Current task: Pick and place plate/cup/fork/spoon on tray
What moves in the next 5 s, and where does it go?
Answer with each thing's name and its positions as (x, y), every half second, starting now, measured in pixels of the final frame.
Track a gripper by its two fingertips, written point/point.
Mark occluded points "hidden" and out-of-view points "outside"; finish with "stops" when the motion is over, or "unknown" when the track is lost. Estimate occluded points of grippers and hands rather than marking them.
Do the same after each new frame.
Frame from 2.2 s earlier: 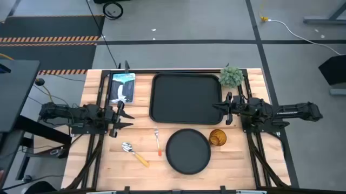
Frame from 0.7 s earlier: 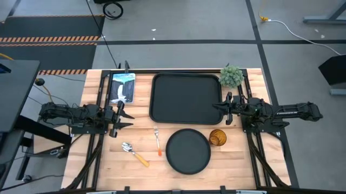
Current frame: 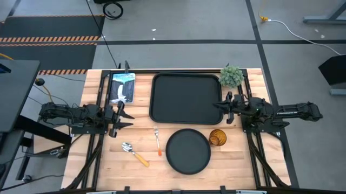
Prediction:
amber glass cup: (217, 137) (217, 137) (217, 137) (217, 137) (217, 137) (217, 137) (218, 137) (218, 130) (216, 112) (214, 94) (212, 79)
robot's right gripper: (213, 104)/(213, 103) (214, 102)/(214, 101) (209, 119)/(209, 119) (217, 126)/(217, 123) (216, 130)/(215, 126) (218, 133)/(217, 126) (216, 132)/(216, 129) (222, 127)/(222, 127) (213, 98)/(213, 98) (213, 75)/(213, 74) (214, 74)/(216, 73)

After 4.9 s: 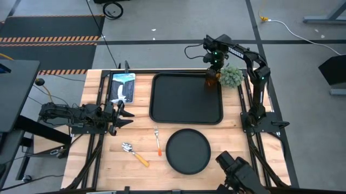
round black plate: (188, 151) (188, 151) (188, 151) (188, 151) (188, 151) (188, 151) (190, 149) (198, 128) (206, 107) (204, 106) (202, 105)
robot's right gripper: (215, 74)/(215, 74) (213, 70)/(216, 67) (195, 94)/(198, 90) (202, 126)/(206, 124) (204, 142)/(208, 140) (204, 144)/(208, 143) (208, 140)/(208, 140) (224, 118)/(224, 117) (226, 106)/(227, 106) (218, 104)/(218, 104) (218, 106)/(221, 106)

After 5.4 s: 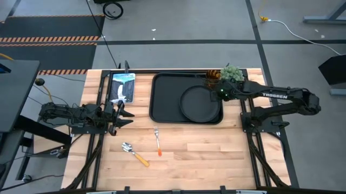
robot's right gripper: (216, 97)/(220, 97) (192, 107)/(196, 106) (169, 118)/(173, 116) (156, 125)/(160, 123) (154, 137)/(158, 135) (155, 141)/(159, 139) (156, 142)/(159, 139) (160, 139)/(160, 139) (160, 128)/(160, 128) (165, 106)/(165, 106) (172, 104)/(172, 104)

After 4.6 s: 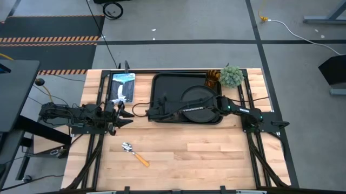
robot's left gripper: (134, 116)/(132, 121) (134, 116)/(132, 121) (134, 116)/(132, 121) (134, 116)/(132, 121) (134, 116)/(132, 121) (134, 116)/(132, 121) (134, 116)/(132, 121) (134, 116)/(132, 121) (134, 116)/(132, 121) (134, 120)/(132, 123) (138, 125)/(136, 128)
robot's right gripper: (167, 105)/(167, 105) (172, 104)/(172, 104) (174, 104)/(175, 103) (163, 107)/(167, 105) (145, 132)/(147, 128) (134, 150)/(136, 146) (141, 158)/(142, 154) (142, 146)/(143, 142) (147, 116)/(148, 112) (163, 84)/(164, 80) (176, 79)/(177, 76)

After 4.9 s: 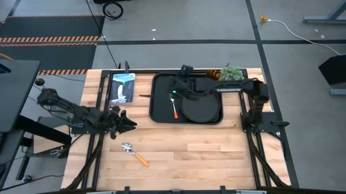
spoon with yellow handle: (135, 154) (135, 154) (135, 154) (135, 154) (135, 154) (135, 154) hidden hidden (136, 155) (141, 148) (152, 126)
robot's left gripper: (136, 125)/(135, 128) (142, 127)/(143, 129) (147, 145)/(150, 147) (132, 156)/(137, 157) (130, 158)/(136, 157) (135, 158)/(141, 156) (134, 160)/(140, 159) (133, 161)/(139, 161) (135, 162)/(137, 161) (140, 153)/(142, 153) (155, 126)/(157, 126)
robot's right gripper: (176, 77)/(177, 74) (181, 85)/(182, 84) (184, 99)/(185, 97) (184, 102)/(184, 100) (183, 101)/(184, 99) (183, 103)/(183, 101) stops

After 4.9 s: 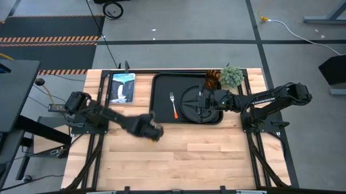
spoon with yellow handle: (151, 129) (156, 116) (161, 104) stops
robot's left gripper: (151, 131)/(153, 131) (162, 108)/(164, 108) (161, 106)/(163, 106) (163, 102)/(167, 105) (171, 102)/(173, 106) (171, 112)/(172, 116) (163, 118)/(163, 123) (153, 122)/(151, 128) (150, 124)/(149, 129) (140, 125)/(139, 130) (136, 123)/(134, 129)
robot's right gripper: (183, 104)/(183, 102) (183, 105)/(183, 103) (183, 105)/(183, 103) (194, 98)/(194, 96) (204, 97)/(204, 96) (212, 101)/(212, 100) (216, 98)/(217, 96) stops

